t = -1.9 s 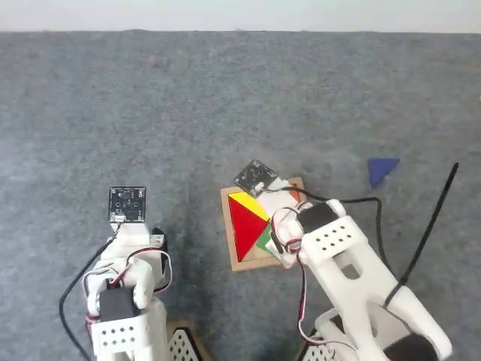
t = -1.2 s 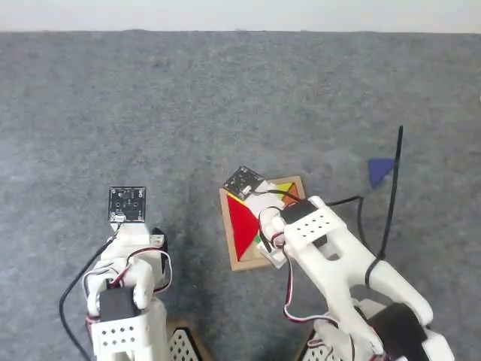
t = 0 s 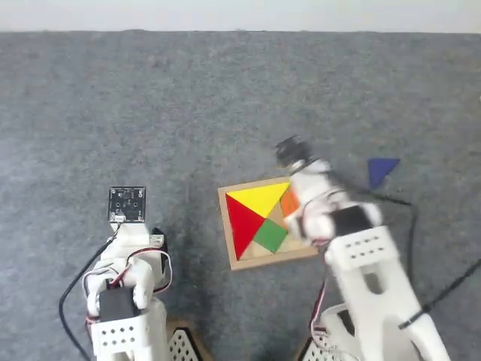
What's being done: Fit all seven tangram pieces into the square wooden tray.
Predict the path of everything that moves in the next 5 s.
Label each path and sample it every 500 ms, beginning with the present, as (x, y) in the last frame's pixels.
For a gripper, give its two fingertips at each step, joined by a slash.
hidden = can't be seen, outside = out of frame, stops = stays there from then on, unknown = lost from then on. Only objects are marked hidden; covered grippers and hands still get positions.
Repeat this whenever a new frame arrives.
purple triangle: (380, 169) (380, 169) (379, 168) (378, 167) (372, 167) (365, 167) (348, 179) (328, 195) (325, 196) (322, 198) (320, 200)
right gripper: (308, 208)/(316, 205) (394, 156)/(402, 157) (388, 156)/(397, 159) (383, 156)/(392, 160) (376, 158)/(385, 161) (368, 159)/(377, 162) (350, 170)/(359, 170) (329, 184)/(337, 181) (327, 189)/(336, 185) (324, 192)/(333, 189) (323, 193)/(331, 190)

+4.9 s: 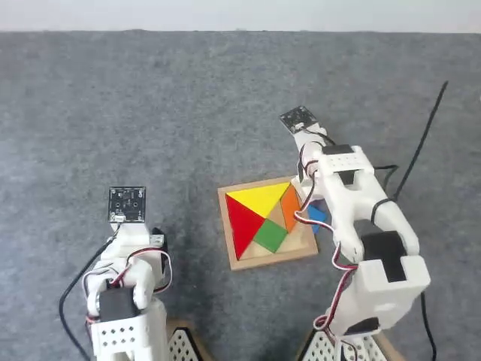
purple triangle: (319, 199) (322, 202) (328, 206) (324, 251) (322, 278) (322, 278) (324, 278) (326, 277) (327, 277) (329, 279) (337, 283)
right gripper: (322, 193)/(330, 190) (327, 193)/(335, 190) (336, 191)/(344, 190) (318, 208)/(326, 209) (318, 221)/(328, 222) (331, 240)/(345, 238) (321, 265)/(340, 258) (317, 268)/(335, 258) (318, 268)/(332, 258) (321, 271)/(331, 263) (328, 274)/(337, 266)

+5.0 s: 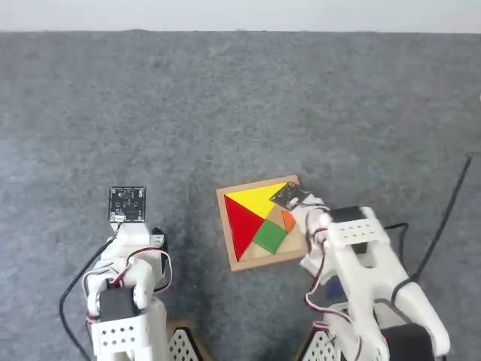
purple triangle: (337, 283) (364, 284) (369, 287) (370, 294) (372, 292) (392, 279) (404, 274) (401, 277) hidden hidden hidden
right gripper: (328, 274)/(337, 266) (364, 271)/(371, 263) (376, 274)/(383, 265) (377, 275)/(382, 266) (378, 279)/(384, 270) (407, 275)/(416, 268) (417, 272)/(431, 268) (404, 273)/(422, 273) (396, 274)/(416, 274) (392, 274)/(413, 273) (392, 274)/(412, 273)

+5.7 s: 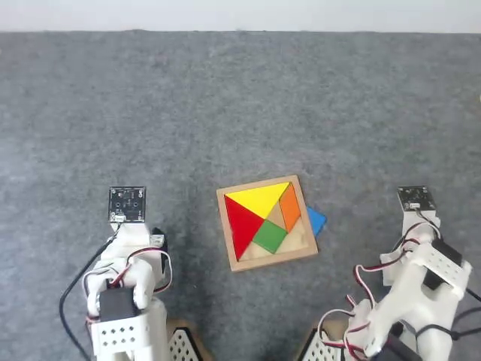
right gripper: (394, 275)/(412, 272) (394, 280)/(411, 276) (394, 285)/(411, 280) (398, 288)/(414, 283) (404, 280)/(420, 275) (406, 255)/(422, 251) (356, 204)/(373, 202) (295, 194)/(313, 192) (283, 208)/(299, 212) (285, 214)/(301, 218) (289, 213)/(307, 219)

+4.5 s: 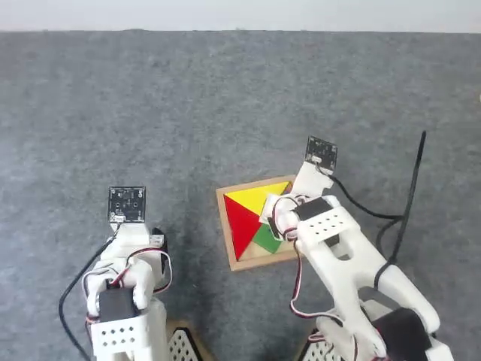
purple triangle: (293, 207) hidden (289, 223) (290, 227) (292, 232) (293, 234) hidden hidden hidden hidden hidden
right gripper: (285, 214)/(301, 218) (289, 213)/(307, 219) (295, 202)/(314, 210) (296, 209)/(313, 215) (298, 217)/(311, 220) (307, 215)/(317, 217) (300, 229)/(309, 230) (291, 234)/(300, 234) (289, 233)/(298, 233) (283, 235)/(292, 234) (282, 238)/(291, 237)

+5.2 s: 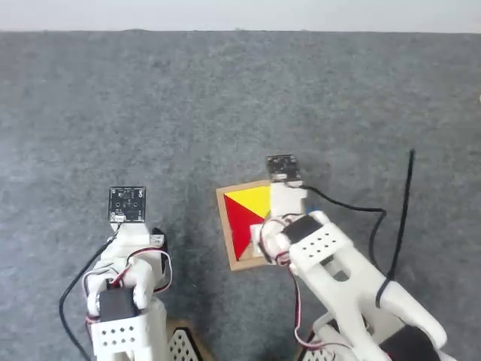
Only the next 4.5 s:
small blue triangle: (316, 220) hidden hidden hidden hidden hidden hidden hidden hidden (347, 211)
right gripper: (282, 240)/(291, 239) (316, 217)/(326, 216) (325, 211)/(338, 209) (319, 216)/(335, 214) (312, 221)/(332, 218) (313, 221)/(331, 218) (316, 219)/(331, 216) (318, 214)/(333, 211) (330, 208)/(344, 206) (340, 210)/(356, 209)

